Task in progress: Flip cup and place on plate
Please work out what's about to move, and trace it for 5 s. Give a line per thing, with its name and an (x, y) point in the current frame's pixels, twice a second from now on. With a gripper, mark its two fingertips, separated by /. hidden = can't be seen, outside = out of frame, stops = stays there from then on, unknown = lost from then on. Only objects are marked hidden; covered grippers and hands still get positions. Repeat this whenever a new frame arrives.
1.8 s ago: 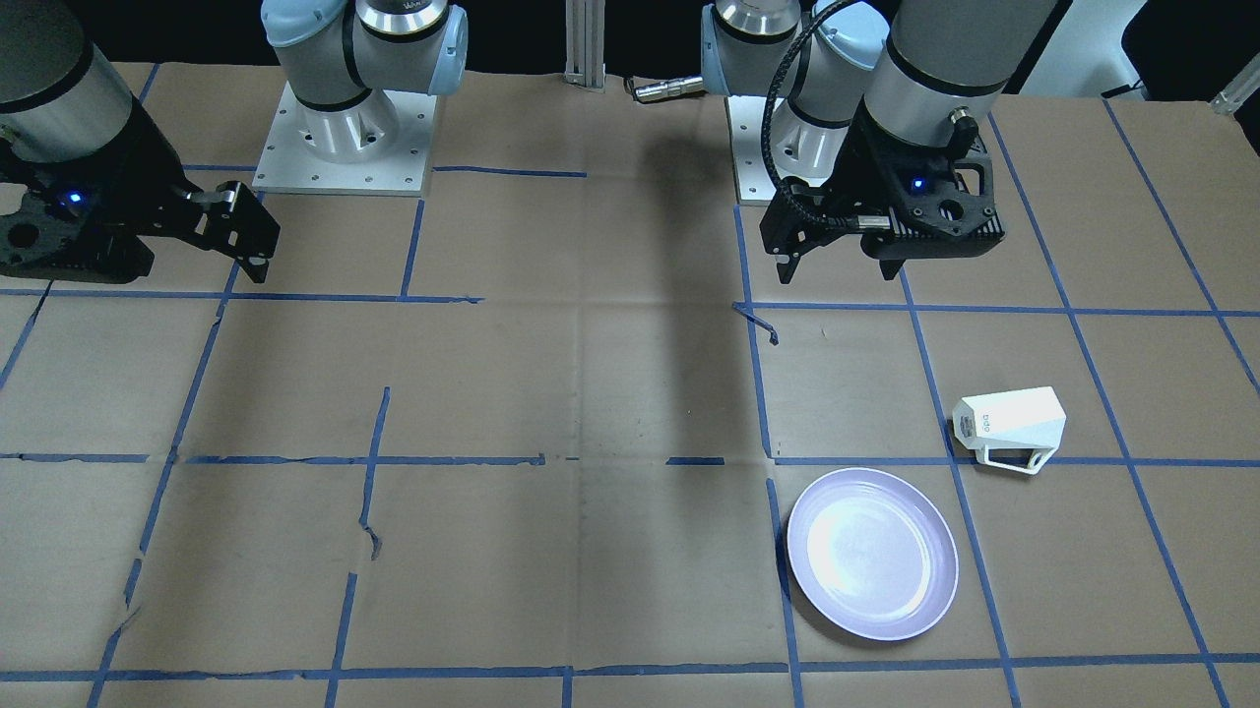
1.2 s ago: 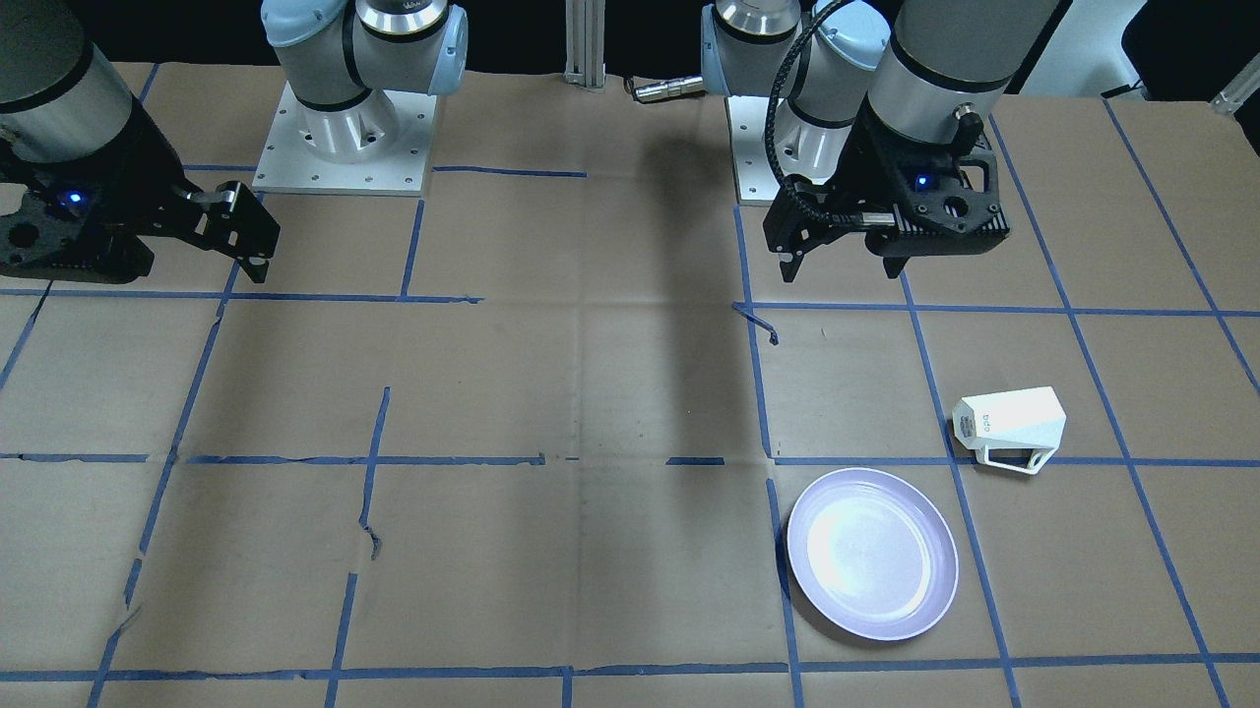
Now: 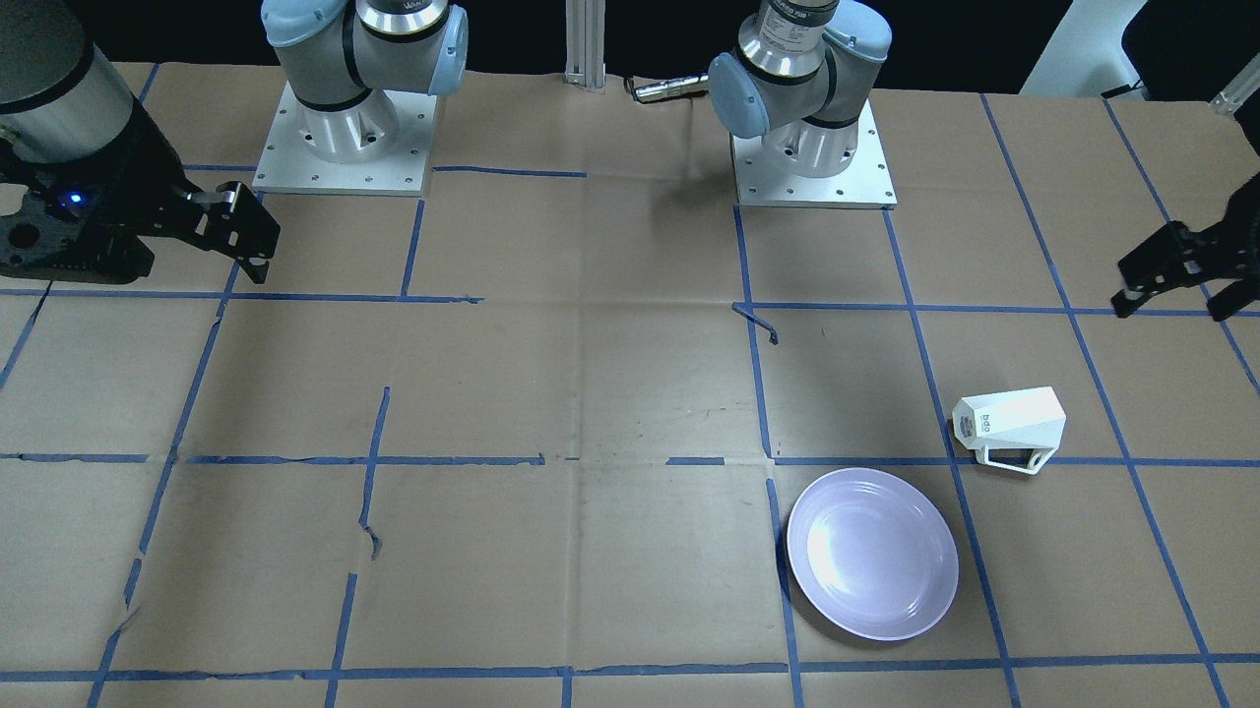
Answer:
white faceted cup with handle: (1010, 425) (1010, 425) (1010, 425) (1010, 425) (1010, 425) (1010, 425) (1010, 425) (1012, 436) (1015, 433) (1026, 421) (1069, 366)
robot's left gripper: (1203, 313)/(1115, 310) outside/(1201, 290) (1233, 370)/(1179, 352) (1157, 433)/(1138, 406) (1101, 438)/(1110, 405) (1058, 428)/(1085, 393) (1046, 431)/(1077, 397) (1054, 443)/(1078, 421) (1057, 437)/(1069, 426) (1068, 430)/(1069, 429) (1124, 385)/(1125, 384)

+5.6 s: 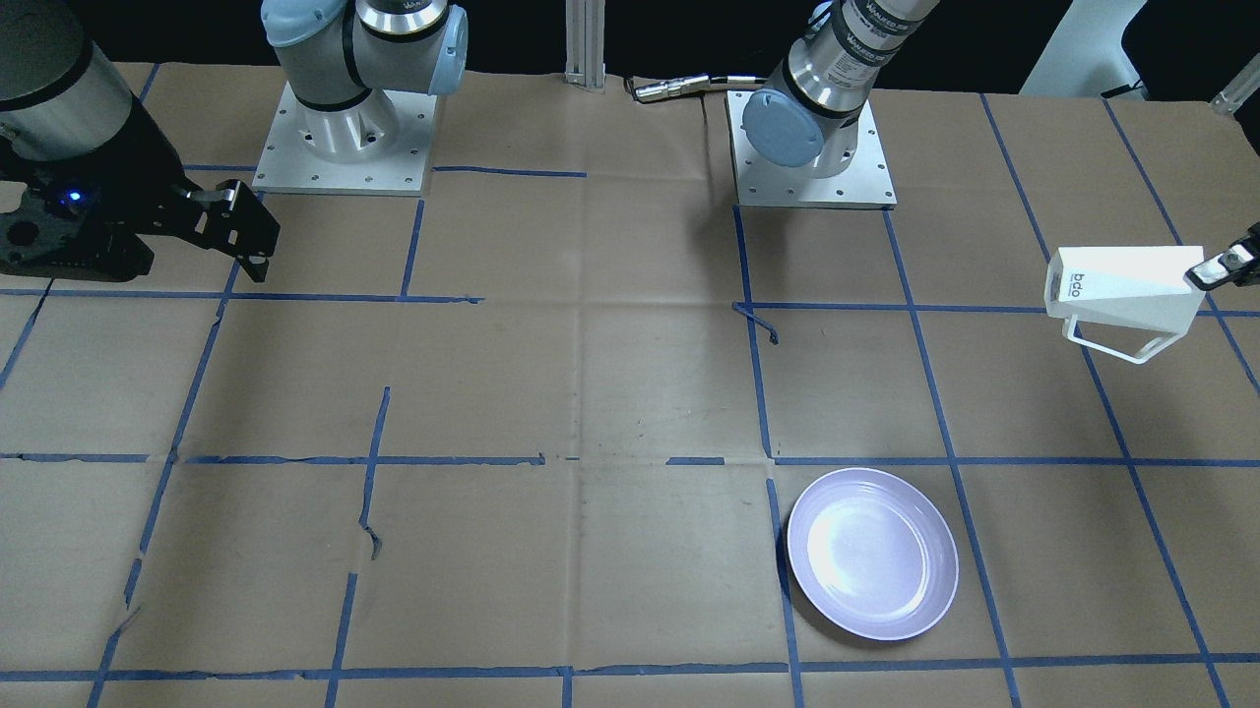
white faceted cup with handle: (1126, 295) (1063, 358) (1000, 421) (955, 473) (927, 516) (906, 541) (898, 538) (894, 530) stops
robot's left gripper: (1188, 286)/(1189, 285) (1119, 331)/(1118, 330) (1004, 426)/(1001, 426) (922, 483)/(919, 483) (894, 538)/(891, 538) (878, 544)/(876, 545) (877, 540)/(860, 543) (908, 483)/(832, 493) (909, 353)/(822, 360) (872, 265)/(784, 268) (856, 262)/(766, 265)

